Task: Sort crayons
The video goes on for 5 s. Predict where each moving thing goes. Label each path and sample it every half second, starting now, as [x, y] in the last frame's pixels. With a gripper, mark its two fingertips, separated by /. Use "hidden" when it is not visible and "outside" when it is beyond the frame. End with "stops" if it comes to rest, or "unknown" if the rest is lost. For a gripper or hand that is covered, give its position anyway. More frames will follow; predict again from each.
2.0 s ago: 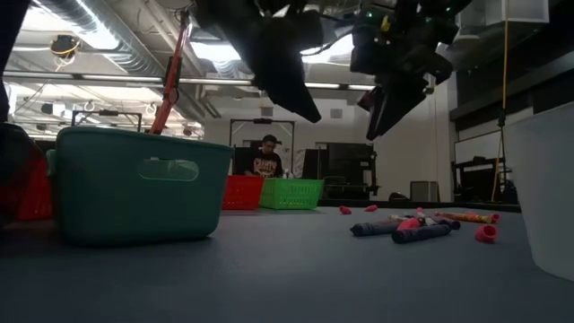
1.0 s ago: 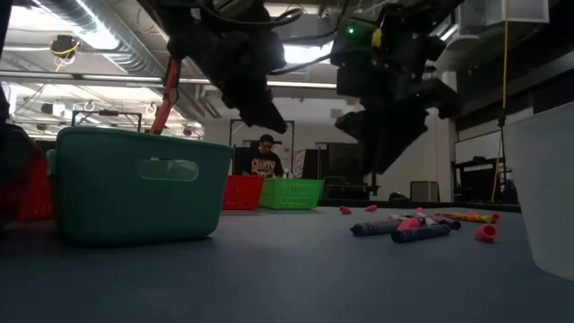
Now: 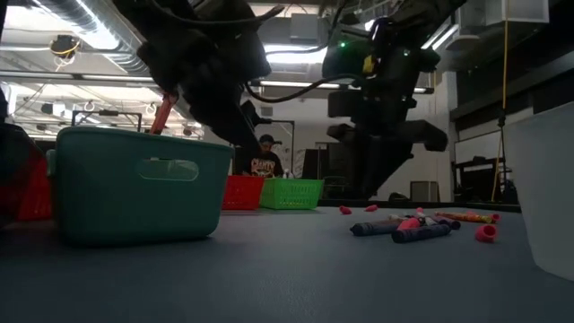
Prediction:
gray crayon: [401, 219] [401, 219] [401, 219] [401, 219] [401, 219] [399, 220] [386, 219] [340, 204] [303, 181] [292, 168] [285, 159]
brown crayon: [386, 223] [386, 223] [386, 223] [386, 223] [386, 223] [386, 223] [332, 224] [282, 222] [240, 220] [219, 219] [203, 217]
robot's left gripper: [259, 153]/[256, 150] [249, 154]/[244, 150] [234, 155]/[228, 150] [233, 155]/[227, 150] [235, 154]/[228, 149] [235, 155]/[230, 150] [243, 160]/[239, 157] [262, 156]/[260, 154] [270, 153]/[270, 153] stops
robot's right gripper: [364, 190]/[352, 187] [385, 194]/[370, 192] [395, 207]/[377, 204] [399, 214]/[380, 210] [407, 218]/[388, 214] [406, 217]/[389, 215] [399, 216]/[395, 215] [366, 206]/[364, 206] [322, 181]/[321, 181] [309, 170]/[309, 170] [300, 160]/[300, 160]

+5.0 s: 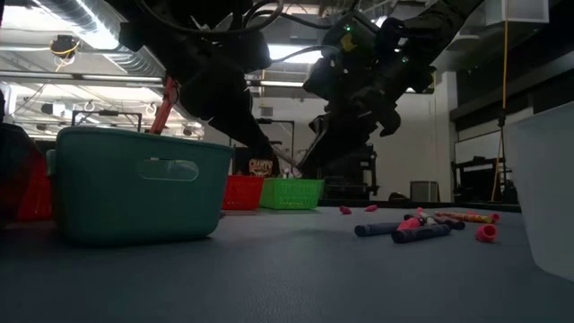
gray crayon: [285, 159] [285, 159] [286, 159] [218, 142] [162, 128] [149, 127] hidden hidden hidden hidden hidden
teal plastic bin: [141, 186] [141, 186] [141, 186] [121, 185] [105, 185] stops
robot's left gripper: [270, 153]/[270, 153] [270, 153]/[270, 153] [268, 153]/[268, 153] [225, 116]/[224, 114] [136, 130]/[135, 128] [107, 104]/[106, 101] [105, 136]/[104, 134] [108, 158]/[101, 148] [125, 165]/[117, 156] stops
robot's right gripper: [300, 160]/[300, 160] [301, 161]/[300, 161] [304, 160]/[298, 162] [318, 174]/[311, 174] [318, 174]/[312, 175] [318, 174]/[311, 175] [318, 174]/[311, 175] [310, 167]/[304, 168] [276, 126]/[271, 127] [261, 98]/[257, 100] [232, 100]/[229, 102]

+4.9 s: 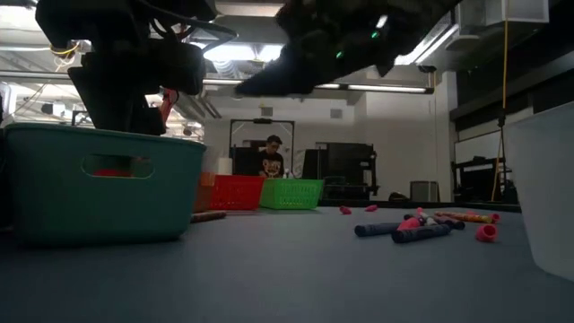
brown crayon: [205, 217] [205, 217] [205, 217] [205, 217] [206, 217] [204, 219] [203, 220] [200, 220] [203, 219] [230, 218] [253, 200]
robot's left gripper: [123, 165]/[116, 155] [128, 164]/[120, 153] [131, 163]/[123, 153] [134, 162]/[127, 151] [134, 162]/[127, 151] [135, 161]/[127, 151] [135, 161]/[128, 151] [135, 161]/[128, 151] [135, 161]/[128, 151] [144, 158]/[137, 147] [171, 145]/[165, 132]
robot's right gripper: [239, 79]/[236, 82] [221, 158]/[218, 157] [220, 201]/[216, 198] [227, 211]/[220, 208] [233, 213]/[224, 211] [225, 206]/[216, 204] [227, 212]/[216, 208] [227, 213]/[223, 212] [230, 214]/[228, 214] [265, 208]/[263, 208] [287, 194]/[285, 194]

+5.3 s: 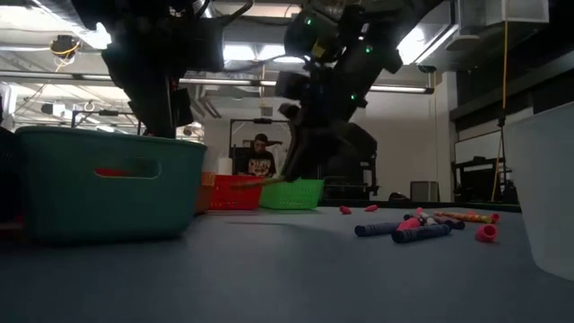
brown crayon: [258, 183] [227, 146] [201, 135] hidden hidden hidden hidden hidden hidden hidden hidden
robot's left gripper: [171, 145]/[165, 131] [188, 135]/[181, 120] [192, 132]/[185, 117] [192, 131]/[186, 117] [195, 133]/[189, 119] [251, 113]/[249, 103] [298, 69]/[299, 60] [340, 83]/[345, 76] [346, 104]/[351, 99] [345, 107]/[350, 102] [345, 108]/[350, 104]
robot's right gripper: [286, 171]/[284, 170] [249, 133]/[249, 132] [213, 142]/[213, 141] [209, 142]/[208, 138] [221, 155]/[221, 149] [291, 146]/[287, 142] [358, 99]/[352, 99] [408, 90]/[402, 93] [414, 148]/[404, 145] [409, 190]/[399, 184] [412, 212]/[401, 205]

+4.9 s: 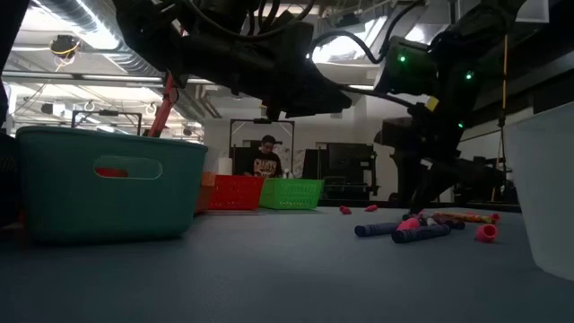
blue-green crayon: [417, 218] [417, 218] [402, 217] [398, 216] [375, 203] [331, 168] [312, 144] [312, 144] [311, 143] [310, 142] [253, 110]
robot's left gripper: [345, 108]/[350, 104] [344, 108]/[350, 103] [344, 108]/[350, 103] [344, 107]/[350, 103] [319, 114]/[323, 111] [297, 145]/[299, 144] [298, 143]/[300, 142] [304, 136]/[306, 135] [305, 136]/[305, 136] [305, 136]/[305, 136] [264, 104]/[264, 102]
robot's right gripper: [411, 210]/[401, 203] [413, 216]/[402, 209] [408, 215]/[407, 214] [405, 215]/[404, 215] [382, 198]/[381, 198] [338, 168]/[338, 167] [317, 142]/[316, 142] [313, 137]/[312, 137] [314, 137]/[313, 137] [316, 137]/[310, 137] [331, 153]/[323, 153]

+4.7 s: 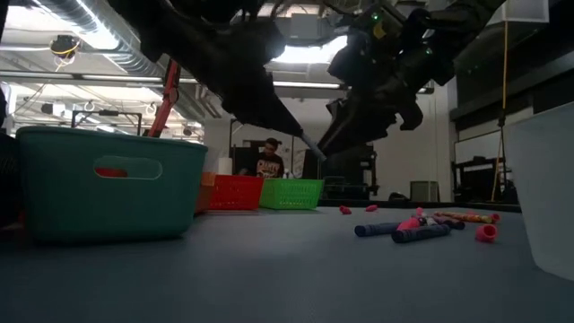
blue-green crayon: [309, 142] [215, 89] hidden hidden hidden hidden hidden hidden hidden hidden hidden
robot's left gripper: [299, 134]/[300, 133] [209, 73]/[208, 69] outside outside outside [87, 114]/[77, 94] [225, 96]/[225, 86] [251, 104]/[254, 97] [253, 106]/[256, 100] [253, 106]/[256, 100] [258, 101]/[261, 94]
robot's right gripper: [322, 144]/[315, 144] [332, 153]/[324, 153] [334, 156]/[326, 155] [334, 156]/[326, 155] [339, 162]/[333, 160] [393, 173]/[383, 172] [409, 175]/[394, 175] [421, 204]/[402, 202] [416, 209]/[399, 205] [417, 211]/[398, 206] [414, 220]/[401, 216]

